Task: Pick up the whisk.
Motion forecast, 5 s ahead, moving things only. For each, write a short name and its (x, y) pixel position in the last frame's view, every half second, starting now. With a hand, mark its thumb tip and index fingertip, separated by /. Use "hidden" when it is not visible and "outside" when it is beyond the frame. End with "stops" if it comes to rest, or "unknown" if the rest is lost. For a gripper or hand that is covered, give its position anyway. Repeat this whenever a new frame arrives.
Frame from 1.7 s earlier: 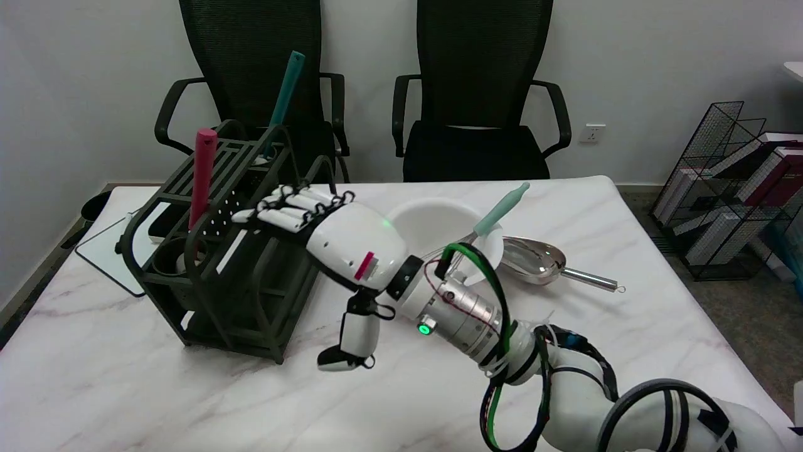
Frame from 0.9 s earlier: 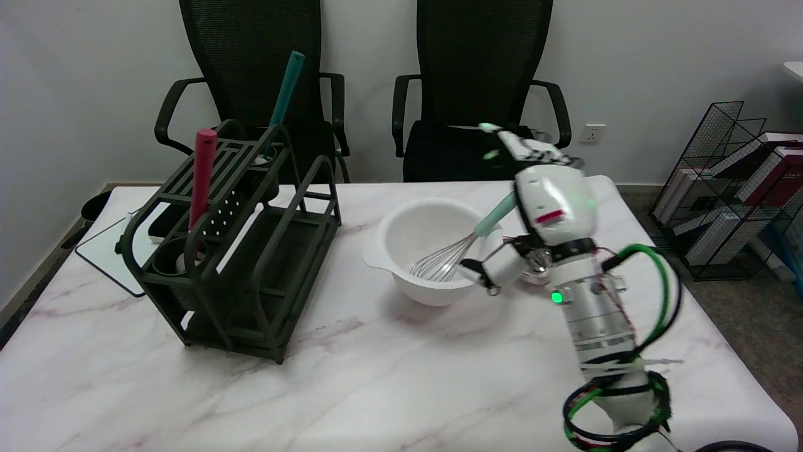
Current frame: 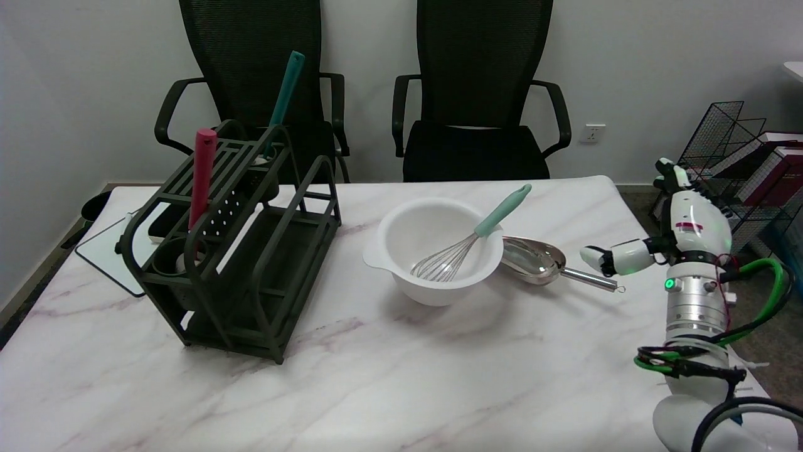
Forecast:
five-fingered robot hand: (582, 254)/(660, 163) (586, 218)/(639, 163) (590, 183)/(619, 162) (574, 175)/(584, 166) (558, 167)/(550, 170) (543, 160)/(521, 172) (532, 154)/(514, 166) (528, 147)/(512, 158) (532, 150)/(514, 160) (537, 147)/(515, 158) (540, 148)/(516, 158)

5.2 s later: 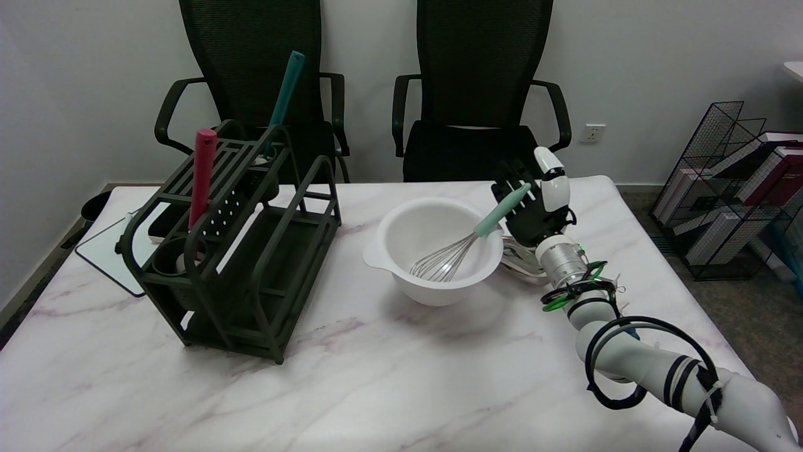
whisk with teal handle: (470, 235) (469, 234) (468, 234) (465, 232) (465, 231) (464, 232) (466, 234) (467, 235) (462, 231) (457, 227) (470, 206)
five-fingered robot hand: (540, 151)/(517, 159) (532, 153)/(510, 157) (524, 154)/(503, 154) (523, 156)/(499, 151) (518, 151)/(496, 147) (512, 152)/(488, 150) (511, 154)/(502, 167) (510, 152)/(510, 192) (503, 149)/(507, 193) (494, 144)/(503, 188) (521, 113)/(527, 163)

